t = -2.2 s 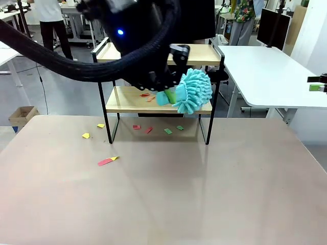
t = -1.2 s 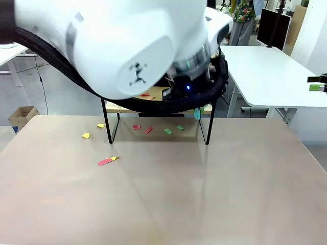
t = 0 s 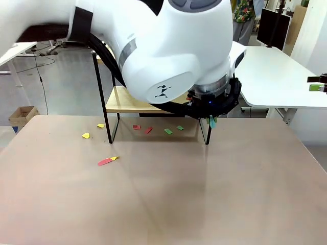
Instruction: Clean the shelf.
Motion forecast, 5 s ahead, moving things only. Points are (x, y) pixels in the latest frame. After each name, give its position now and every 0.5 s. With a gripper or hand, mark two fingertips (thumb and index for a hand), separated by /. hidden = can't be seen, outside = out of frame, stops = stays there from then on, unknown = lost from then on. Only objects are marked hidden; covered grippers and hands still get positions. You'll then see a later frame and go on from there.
turquoise microfiber duster: (201, 94) (200, 97) (188, 97) (155, 94) (107, 92) (106, 89) (115, 86) (144, 87) (123, 121) (78, 172) (69, 183)
two-tier wooden shelf: (158, 87) (158, 87) (158, 87) (158, 87) (156, 87) (147, 88) stops
red paper scrap: hidden hidden (145, 95) hidden (78, 124) (76, 136) stops
orange paper scrap: hidden hidden hidden hidden (107, 121) (98, 126) stops
red paper scrap: (189, 99) hidden (165, 99) hidden hidden (119, 128) (119, 128) (119, 128) hidden (119, 128) (119, 128)
robot's left gripper: (215, 120)/(211, 121) (213, 124)/(208, 125) (198, 123)/(194, 124) (161, 119)/(156, 119) (100, 116)/(95, 116) (96, 108)/(91, 108) (112, 99)/(107, 99) (114, 100)/(110, 100) (58, 124)/(56, 123) outside outside

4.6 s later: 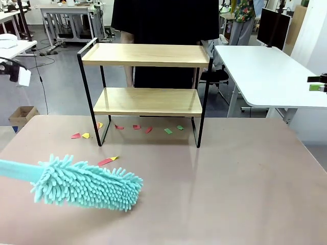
turquoise microfiber duster: (69, 182) (69, 183) (69, 183) (69, 184) (69, 184) (69, 184) (69, 184) (69, 184) (72, 183) (108, 170) (131, 162)
robot's left gripper: outside outside outside outside outside outside outside outside outside (24, 169)/(23, 167) (106, 173)/(101, 172)

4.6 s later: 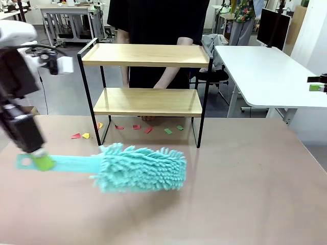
turquoise microfiber duster: (117, 167) (134, 160) (152, 153) (165, 147) (174, 142) (180, 137) (181, 135) (181, 136) (178, 137) (148, 138) (110, 133)
robot's left gripper: (41, 168)/(40, 167) (116, 172)/(111, 171) (127, 172)/(122, 171) (157, 168)/(152, 168) (175, 169)/(171, 169) (177, 163)/(173, 162) (184, 158)/(180, 158) (187, 164)/(183, 164) (183, 164)/(179, 164) (149, 165)/(145, 166) (104, 159)/(100, 160)

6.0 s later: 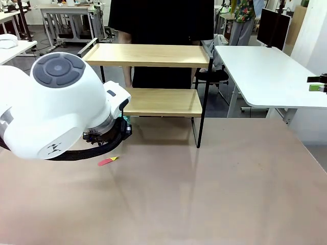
turquoise microfiber duster: (115, 128) (141, 128) (153, 133) (130, 150) (106, 167) (96, 174) (96, 174) (105, 166) (130, 140) (137, 136) (153, 129)
robot's left gripper: (119, 142)/(115, 142) (128, 138)/(124, 138) (117, 137)/(115, 136) (53, 161)/(51, 160) (8, 159)/(9, 157) (8, 162)/(8, 160) (9, 162)/(9, 160) (17, 155)/(18, 153) (44, 133)/(45, 131) (57, 136)/(58, 133) (74, 128)/(75, 126)
robot's right gripper: (308, 80)/(310, 87) (308, 80)/(310, 87) (308, 80)/(310, 87) (308, 80)/(310, 87) (308, 80)/(310, 87) (308, 80)/(310, 87) (308, 80)/(310, 87) (306, 58)/(319, 65) (278, 56)/(306, 58) (263, 69)/(290, 72) (251, 78)/(271, 84)

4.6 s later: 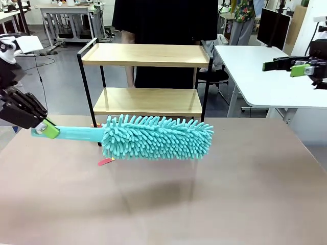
turquoise microfiber duster: (137, 137) (157, 127) (167, 120) (167, 121) stops
robot's left gripper: (56, 135)/(57, 133) (79, 128)/(80, 125) (89, 125)/(91, 122) (89, 126)/(90, 123) (89, 126)/(90, 124) (88, 126)/(90, 123) (88, 126)/(90, 123) (88, 126)/(90, 123) (86, 127)/(90, 121) (69, 120)/(80, 107) (6, 93)/(27, 79)
robot's right gripper: (264, 68)/(291, 71) (248, 80)/(265, 86) (244, 79)/(254, 88) (240, 90)/(250, 100) (231, 109)/(242, 120) (209, 111)/(221, 122) (203, 117)/(205, 120) stops

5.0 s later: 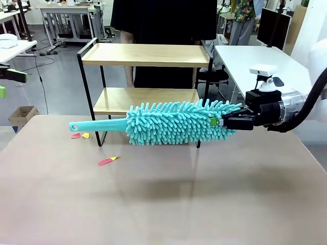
turquoise microfiber duster: (166, 124) (174, 94) (224, 58) (284, 21) (286, 54) (288, 73) (288, 73) (288, 73) (288, 73) (288, 73) (285, 72)
hand on the right: outside outside outside outside outside outside (205, 97)/(208, 103) (223, 84)/(222, 91) (252, 61)/(245, 71) (263, 53)/(254, 63) (259, 52)/(251, 63)
robot's left gripper: (6, 93)/(27, 79) (1, 98)/(22, 83) stops
robot's right gripper: (204, 120)/(206, 122) (208, 104)/(210, 107) (266, 26)/(266, 27) (322, 39)/(319, 38) (317, 66)/(314, 66) (306, 81)/(303, 81) (307, 81)/(304, 80) (306, 81)/(303, 80) (307, 81)/(303, 80) (317, 83)/(301, 79) outside

